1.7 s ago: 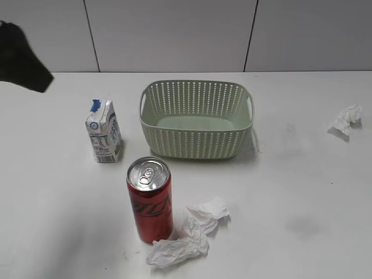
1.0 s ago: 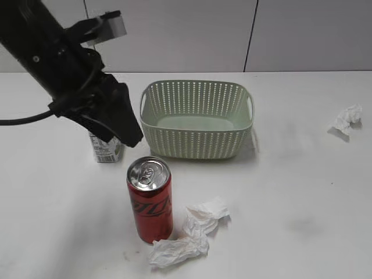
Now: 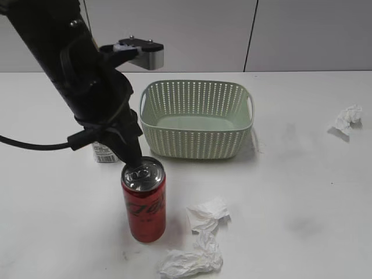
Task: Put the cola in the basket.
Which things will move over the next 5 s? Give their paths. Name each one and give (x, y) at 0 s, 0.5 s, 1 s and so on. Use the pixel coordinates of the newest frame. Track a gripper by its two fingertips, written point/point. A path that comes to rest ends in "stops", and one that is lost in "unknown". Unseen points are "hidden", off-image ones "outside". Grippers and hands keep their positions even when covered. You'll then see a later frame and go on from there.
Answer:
red cola can: (144, 199) (140, 197) (135, 195) (135, 195) (136, 195) (136, 195) stops
robot's left gripper: (135, 159)/(135, 159) (124, 121)/(124, 121) (2, 47)/(22, 57) outside outside outside outside outside outside outside (99, 123)/(120, 148)

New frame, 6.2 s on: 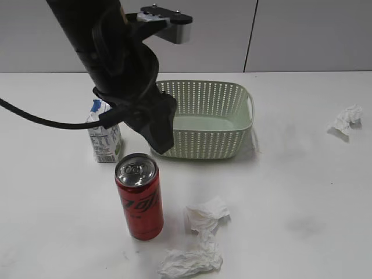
red cola can: (140, 196) (140, 196) (139, 196) (137, 196) (136, 187) (121, 124) (128, 64) (157, 57) (173, 91) (183, 106) (186, 105)
robot's left gripper: (141, 127)/(164, 150) (142, 152)/(161, 185) (138, 161)/(156, 193) (128, 176)/(145, 210) (125, 174)/(138, 203) (118, 112)/(138, 133) (92, 21)/(117, 36) (167, 55)/(189, 66) (167, 91)/(186, 104) (175, 94)/(197, 107) (171, 64)/(197, 78)

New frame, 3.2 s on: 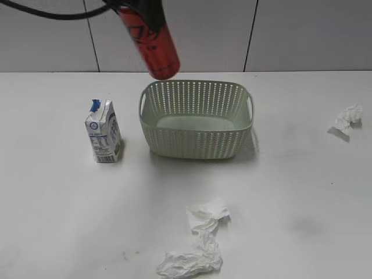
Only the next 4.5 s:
red cola can: (148, 40) (164, 74) (181, 107) (184, 105) stops
robot's left gripper: (131, 15)/(156, 26) (167, 78)/(187, 91) (171, 96)/(191, 109) (176, 89)/(201, 103) (143, 21)/(172, 32) outside/(34, 0) outside outside stops

